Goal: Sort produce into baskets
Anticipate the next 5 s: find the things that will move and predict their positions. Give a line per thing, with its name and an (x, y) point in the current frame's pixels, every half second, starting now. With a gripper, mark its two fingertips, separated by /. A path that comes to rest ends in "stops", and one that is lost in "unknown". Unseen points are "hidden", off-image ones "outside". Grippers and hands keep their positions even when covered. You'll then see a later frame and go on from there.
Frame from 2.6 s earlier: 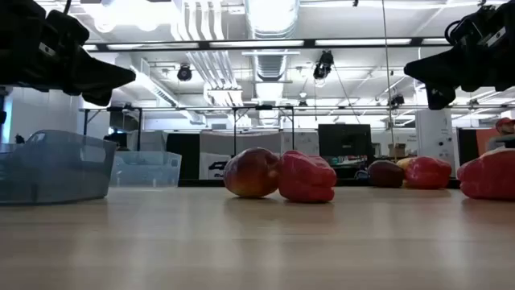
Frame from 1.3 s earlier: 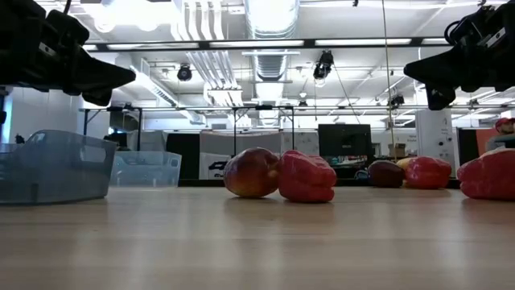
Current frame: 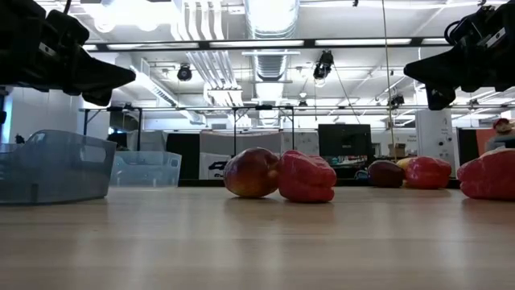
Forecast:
red-orange mango: (253, 172) (253, 172) (253, 172) (253, 172) (253, 172) (253, 172) (253, 172) (253, 172) (242, 166) (178, 133) (114, 100)
robot's left gripper: (132, 76)/(132, 76) (133, 69)/(133, 69) (135, 27)/(135, 27) (154, 15)/(150, 5) (213, 45)/(217, 20) (241, 90)/(232, 82) (242, 77)/(208, 57) (263, 128)/(241, 130) (265, 171)/(244, 180) (263, 171)/(252, 170) (152, 102)/(147, 89)

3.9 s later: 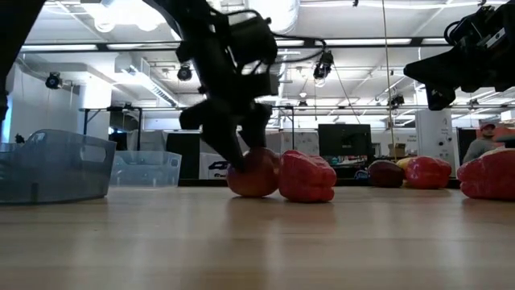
red-orange mango: (254, 172) (191, 140) (127, 107) (65, 109) (29, 168) stops
robot's left gripper: (265, 162)/(244, 170) (263, 184)/(250, 186) (190, 101)/(183, 90) (58, 134)/(50, 126) (62, 154)/(64, 150) (161, 88)/(175, 63) (265, 119)/(286, 93) (291, 152)/(332, 139) (290, 173)/(331, 169) (267, 188)/(305, 191) (269, 125)/(287, 125)
robot's right gripper: (405, 79)/(404, 80) (405, 79)/(403, 80) (405, 79)/(404, 80) (405, 79)/(404, 80) (402, 80)/(401, 81) (396, 65)/(396, 67) (392, 67)/(392, 69) (397, 65)/(397, 68) (413, 82)/(412, 85) (417, 92)/(417, 95) (411, 109)/(411, 112)

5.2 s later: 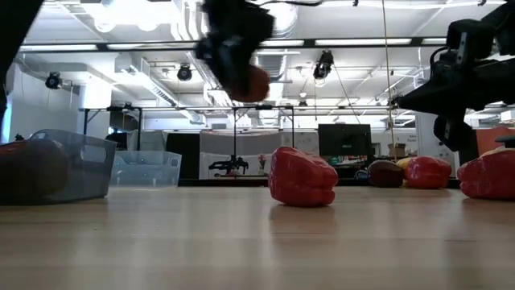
round reddish fruit: (248, 84) (156, 113) (65, 141) (10, 159) hidden hidden hidden hidden hidden hidden hidden
dark red mango: (385, 174) (385, 174) (385, 174) (385, 174) (385, 174) (385, 174) (373, 171) (311, 133) (231, 133) (181, 165) (179, 176)
robot's left gripper: (228, 97)/(239, 96) (41, 109)/(44, 105) outside/(2, 140) (3, 121)/outside (122, 58)/(118, 29) (151, 35)/(151, 2) (159, 35)/(166, 4) (146, 22)/outside (134, 74)/(125, 39) (136, 100)/(131, 76) (162, 119)/(150, 101)
robot's right gripper: (401, 115)/(401, 117) (392, 127)/(392, 129) (360, 79)/(362, 85) (352, 92)/(368, 101) (354, 127)/(380, 125) (375, 165)/(388, 157) (380, 186)/(391, 178) (300, 136)/(302, 144) (197, 111)/(221, 116) (147, 162)/(183, 163) (152, 169)/(190, 168)

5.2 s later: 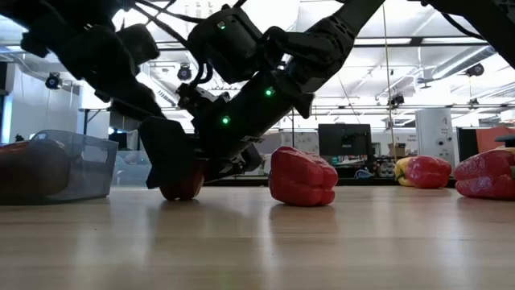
red-orange mango: (32, 169) (32, 169) (32, 169) (32, 169) (29, 169) (17, 169) (14, 168) (14, 168) (14, 168) (3, 170) (3, 170)
dark red mango: (181, 176) (183, 176) (180, 176) (132, 134) (97, 111) (82, 141) (83, 167) (83, 167) (83, 167) (74, 167) (74, 167)
robot's left gripper: (171, 128)/(159, 113) (191, 148)/(184, 142) (192, 160)/(182, 153) (169, 122)/(161, 110) (106, 105)/(105, 94) (89, 129)/(93, 115) (71, 113)/(74, 98) (94, 87)/(86, 51) (53, 124)/(43, 92) (8, 143)/outside (47, 97)/(30, 63)
robot's right gripper: (155, 176)/(194, 175) (149, 174)/(192, 177) (151, 182)/(192, 182) (181, 119)/(214, 122) (174, 41)/(207, 57) (174, 30)/(212, 53) (271, 32)/(301, 51) (389, 58)/(432, 61) outside outside outside

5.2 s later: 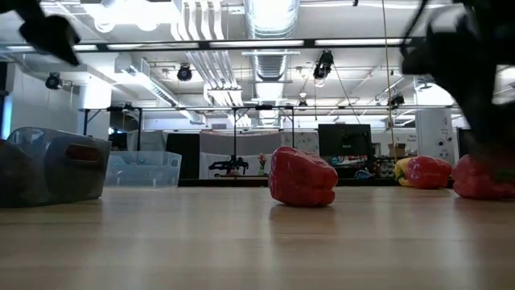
dark red-green mango: (502, 147) (340, 122) (262, 153) (294, 157) (318, 165) (330, 175) (284, 176) (284, 176) (294, 177) (296, 177) (221, 151)
red bell pepper: (303, 177) (303, 177) (211, 178) stops
robot's left gripper: (75, 63)/(42, 22) (107, 40)/outside (91, 55)/(42, 10) (101, 65)/(64, 29) (111, 64)/(76, 26) (112, 63)/(77, 25) (167, 55)/(156, 22) (242, 98)/(267, 72) (273, 135)/(294, 137) (287, 155)/(300, 162) (293, 190)/(304, 197)
robot's right gripper: (481, 133)/outside (312, 117)/(351, 131) (244, 143)/(274, 160) (281, 143)/(320, 160) (289, 154)/(333, 172) (277, 140)/(324, 161) (300, 34)/(340, 59) outside outside outside outside

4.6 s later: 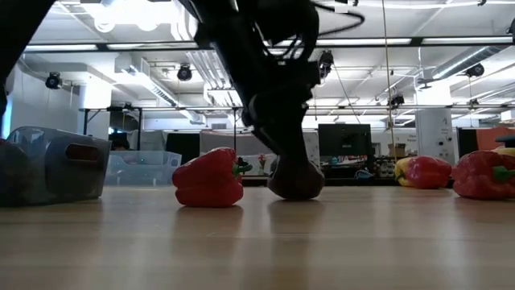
dark red-green mango: (296, 177) (202, 145) (109, 113) (34, 101) (31, 136) (29, 161) (26, 166) stops
robot's left gripper: (290, 162)/(304, 167) (297, 177)/(307, 180) (180, 80)/(179, 72) (15, 123)/(11, 116) (29, 120)/(28, 118) (36, 112)/(42, 114) (38, 115)/(48, 119) (154, 40)/(167, 16) (143, 67)/(158, 49) (144, 66)/(160, 47) (135, 63)/(147, 46)
robot's right gripper: outside outside outside outside/(392, 12) outside outside outside outside outside outside outside

